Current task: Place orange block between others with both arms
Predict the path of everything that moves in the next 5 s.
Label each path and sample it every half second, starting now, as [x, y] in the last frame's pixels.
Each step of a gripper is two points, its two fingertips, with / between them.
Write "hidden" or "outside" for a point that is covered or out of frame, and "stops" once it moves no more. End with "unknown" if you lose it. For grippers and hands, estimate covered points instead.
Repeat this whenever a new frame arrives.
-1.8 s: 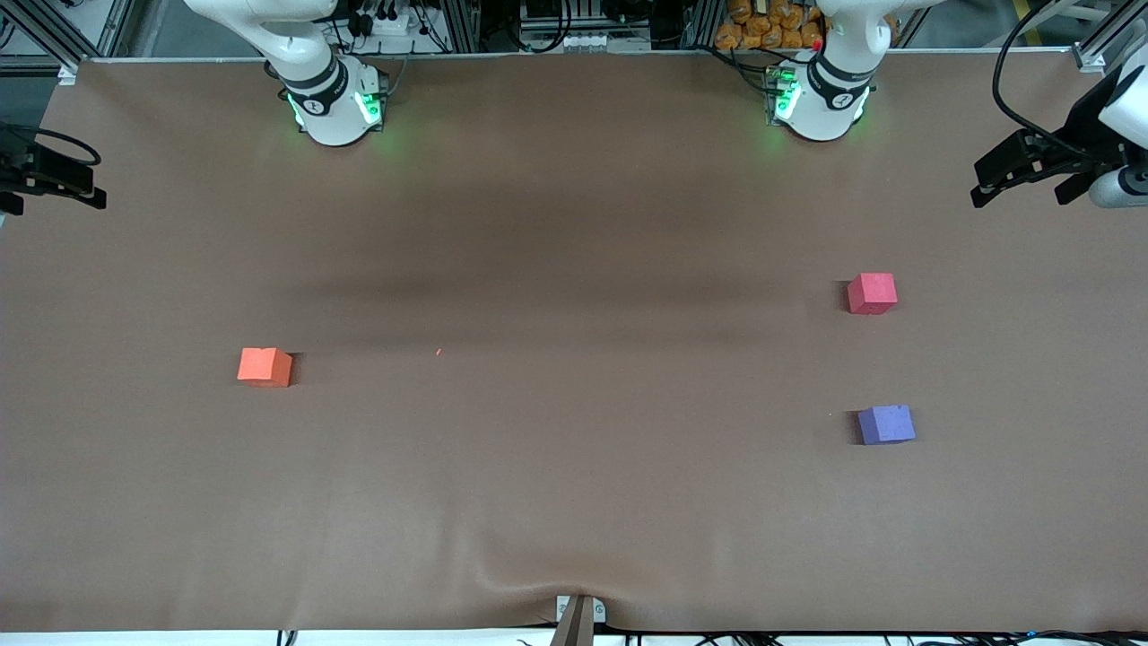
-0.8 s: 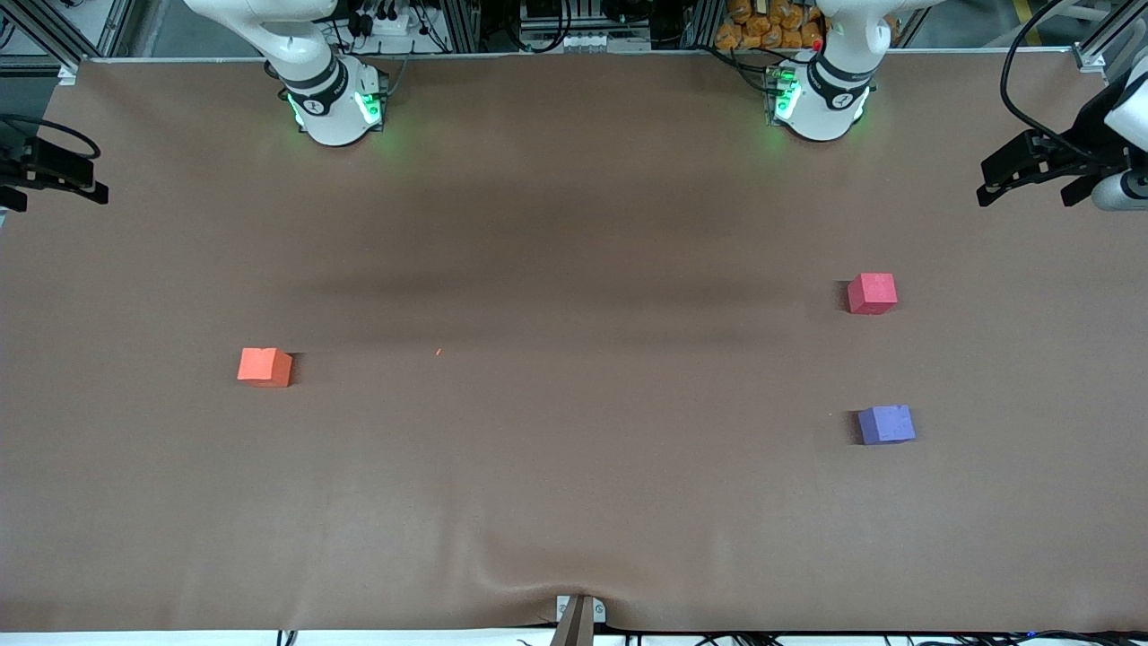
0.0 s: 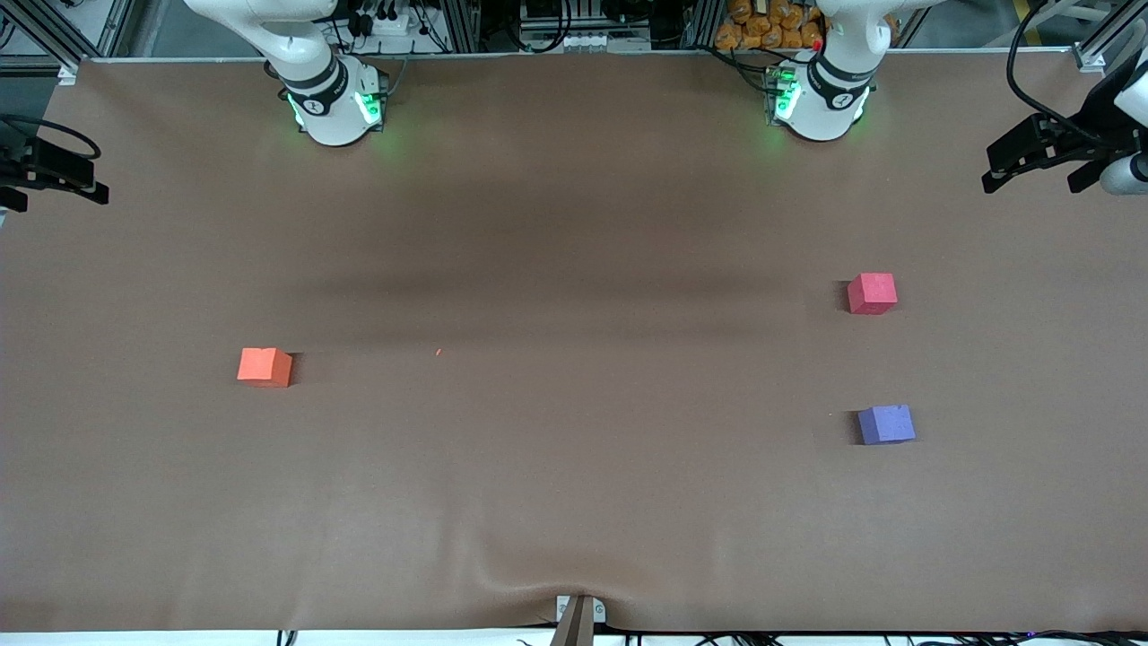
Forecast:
orange block: [266, 366] [266, 366] [266, 366] [266, 366] [266, 366] [266, 366] [266, 366] [266, 366] [266, 367] [294, 380] [402, 371]
robot's left gripper: [988, 187]/[1066, 186] [988, 188]/[1067, 186] [987, 188]/[1066, 187] [984, 193]/[1063, 193] [984, 198]/[1062, 198] [982, 201]/[1060, 201] stops
robot's right gripper: [27, 204]/[102, 196] [30, 207]/[105, 199] [36, 222]/[110, 214] [67, 271]/[136, 264] [166, 367]/[221, 363] [204, 374]/[254, 371] [218, 375]/[265, 372] [227, 374]/[273, 371] [241, 368]/[275, 367] [257, 388]/[283, 387] [399, 368]/[425, 365]

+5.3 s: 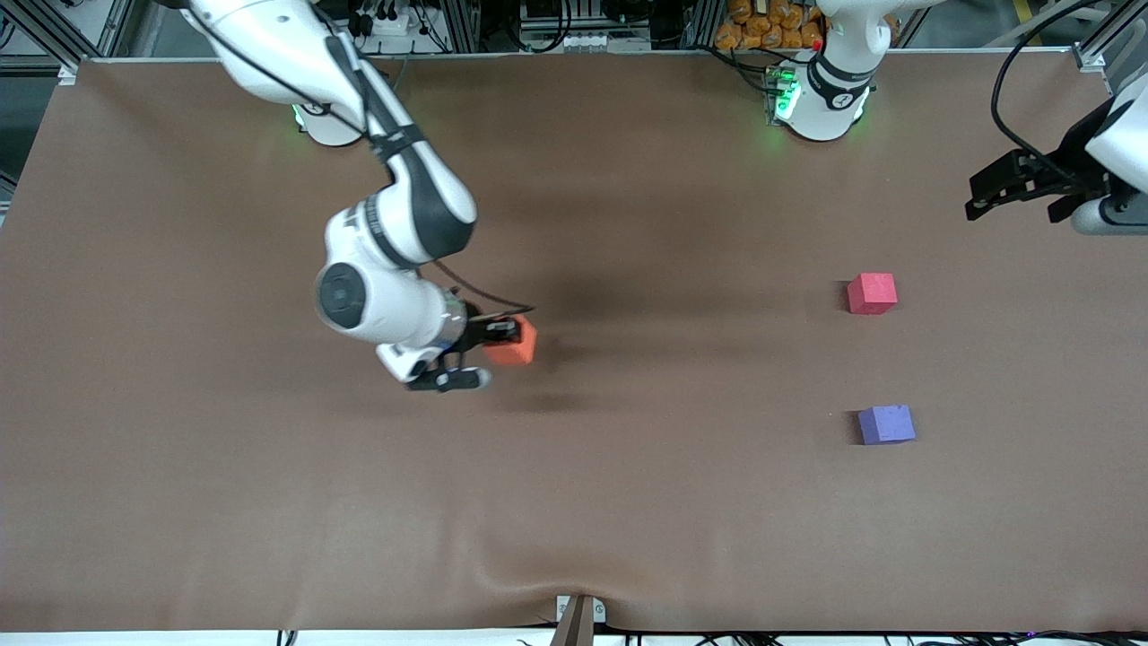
orange block: [509, 341] [549, 328] [589, 315] [603, 310] [603, 310] [603, 310] [603, 310] [603, 310] [603, 310] [675, 337] [743, 346]
robot's left gripper: [970, 215]/[1046, 216] [937, 239]/[1010, 243] [854, 262]/[922, 266] [801, 287]/[865, 294] [738, 307]/[796, 319] [658, 304]/[712, 316] [593, 310]/[643, 310] [578, 312]/[624, 309] [587, 314]/[619, 312] [647, 340]/[678, 339] [802, 348]/[832, 351]
robot's right gripper: [495, 337]/[522, 335] [561, 313]/[587, 312] [582, 303]/[610, 302] [579, 305]/[613, 304] [566, 322]/[611, 321] [389, 293]/[446, 292] [120, 241]/[184, 233] [32, 238]/[107, 228] [38, 215]/[112, 206] stops

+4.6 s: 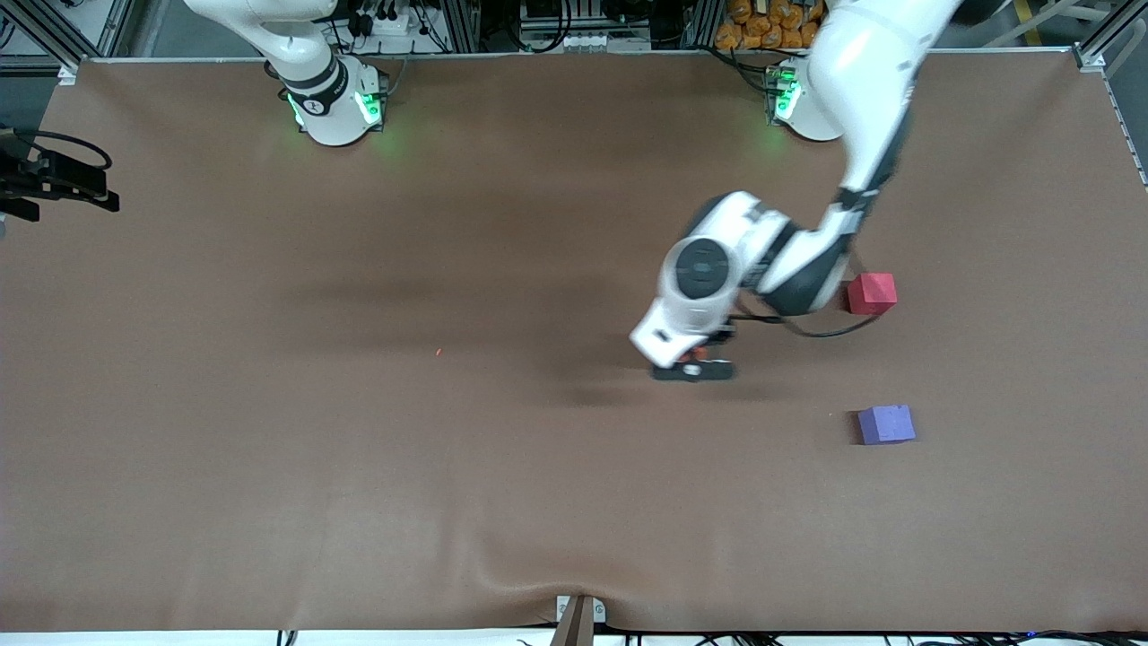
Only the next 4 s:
orange block: [692, 343] [753, 347] [814, 351] [875, 355] stops
robot's left gripper: [671, 344]/[703, 343] [819, 349]/[849, 352] [869, 353]/[899, 357] [867, 356]/[895, 360] [866, 358]/[894, 359] [867, 360]/[902, 361] [885, 370]/[941, 372] [951, 322]/[1028, 324] [951, 230]/[1032, 232]

